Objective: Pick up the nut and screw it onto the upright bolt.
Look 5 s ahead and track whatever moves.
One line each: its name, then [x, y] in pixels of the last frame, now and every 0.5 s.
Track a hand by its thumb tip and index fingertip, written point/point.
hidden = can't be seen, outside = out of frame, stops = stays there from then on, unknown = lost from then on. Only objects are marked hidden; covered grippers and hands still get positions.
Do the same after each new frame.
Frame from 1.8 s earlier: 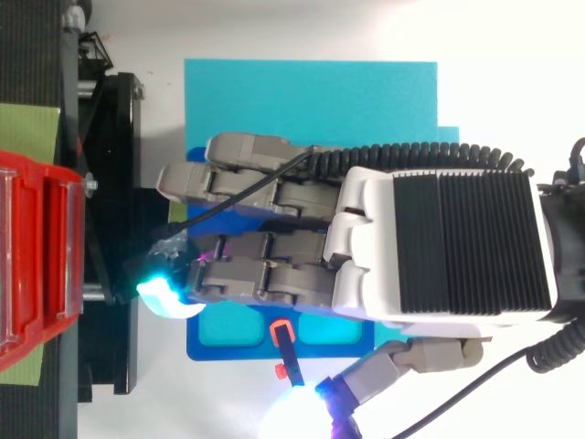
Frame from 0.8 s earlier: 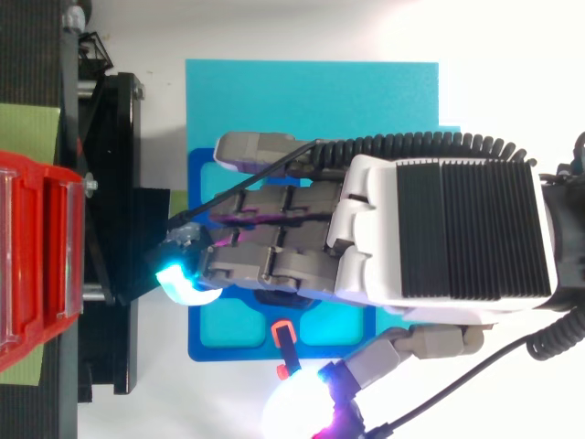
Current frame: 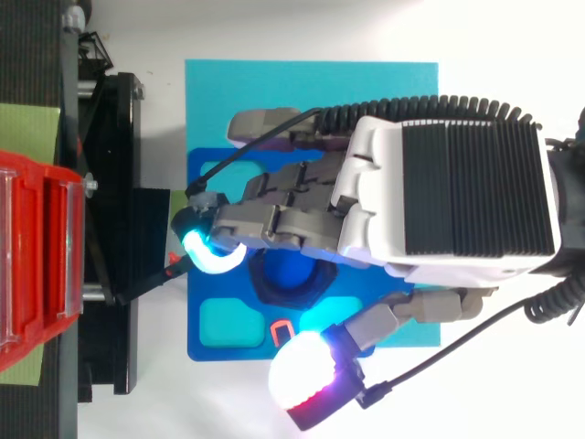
five-fingered robot hand: [292, 378]/[215, 255] [295, 351]/[235, 232] [296, 327]/[255, 211] [298, 298]/[276, 201] [325, 262]/[296, 166] [340, 272]/[242, 150] [323, 321]/[202, 203] [303, 365]/[191, 261] [289, 404]/[174, 296] [296, 394]/[192, 290] [298, 375]/[203, 273]

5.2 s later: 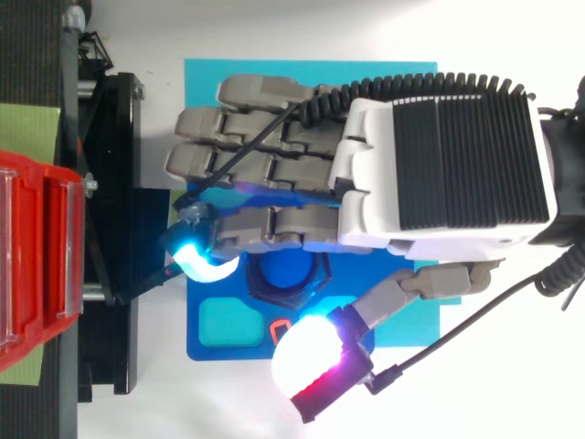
five-fingered robot hand: [297, 364]/[206, 263] [296, 335]/[225, 239] [300, 309]/[236, 208] [303, 283]/[248, 177] [305, 279]/[214, 156] [306, 313]/[173, 198] [313, 340]/[185, 232] [325, 346]/[204, 244] [336, 334]/[228, 236] [338, 326]/[239, 225] [344, 307]/[261, 208]

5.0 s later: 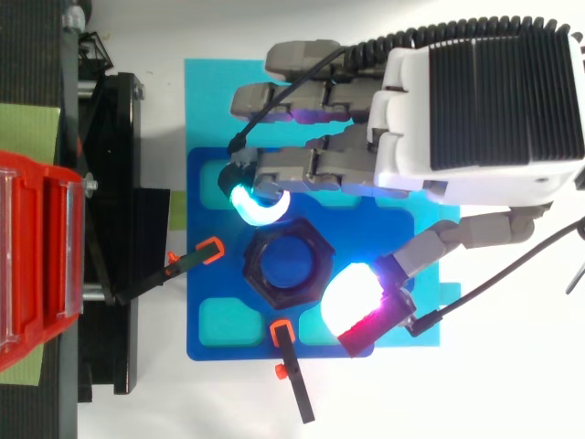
five-fingered robot hand: [344, 307]/[261, 208] [349, 302]/[303, 210] [354, 309]/[326, 215] [347, 346]/[257, 229] [337, 360]/[203, 241] [338, 368]/[206, 256] [338, 368]/[207, 258] [340, 357]/[215, 250] [340, 351]/[220, 246] [341, 345]/[228, 239] [340, 328]/[245, 224]

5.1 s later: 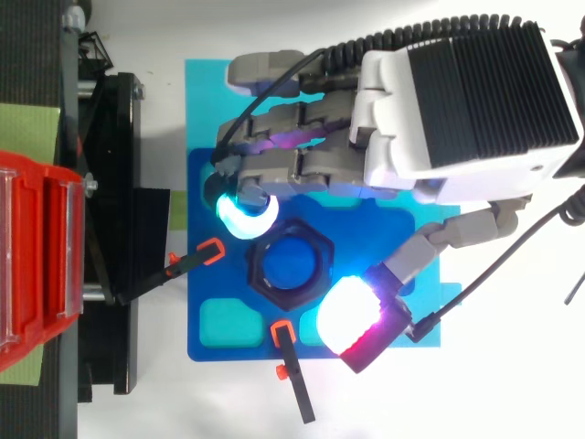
five-fingered robot hand: [340, 324]/[249, 220] [341, 288]/[292, 201] [341, 270]/[297, 192] [328, 290]/[212, 180] [313, 325]/[181, 218] [318, 345]/[202, 246] [317, 341]/[200, 241] [320, 338]/[218, 239] [320, 328]/[233, 230] [321, 304]/[251, 212] [323, 283]/[286, 200]

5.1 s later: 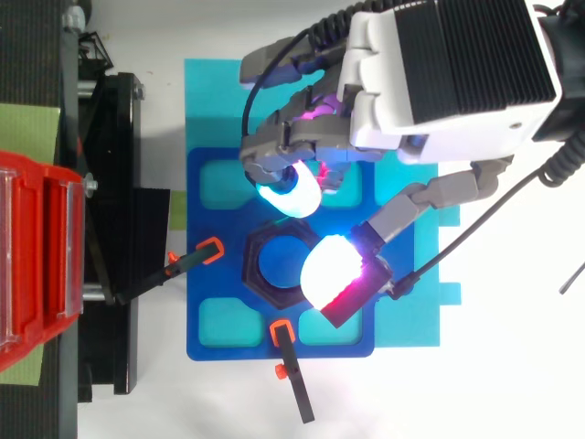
five-fingered robot hand: [324, 279]/[294, 198] [318, 287]/[275, 200] [314, 318]/[211, 208] [318, 342]/[197, 239] [319, 347]/[200, 239] [320, 344]/[205, 236] [322, 342]/[211, 235] [325, 341]/[217, 236] [328, 334]/[228, 231] [329, 322]/[241, 221] [329, 310]/[258, 212]

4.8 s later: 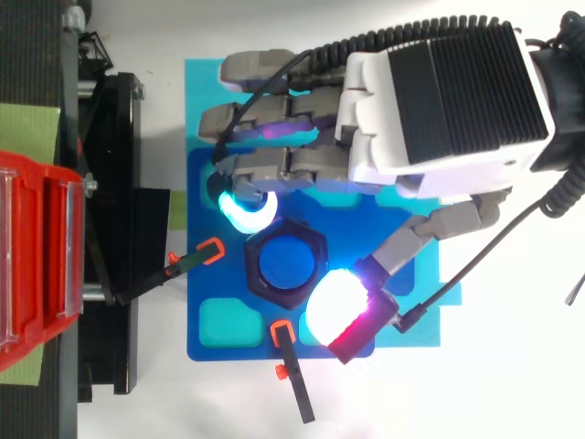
five-fingered robot hand: [329, 315]/[250, 215] [328, 304]/[271, 206] [327, 301]/[287, 205] [325, 322]/[242, 212] [321, 357]/[169, 240] [317, 377]/[165, 269] [320, 372]/[176, 268] [323, 367]/[184, 265] [325, 367]/[190, 262] [326, 360]/[194, 257] [327, 362]/[195, 259]

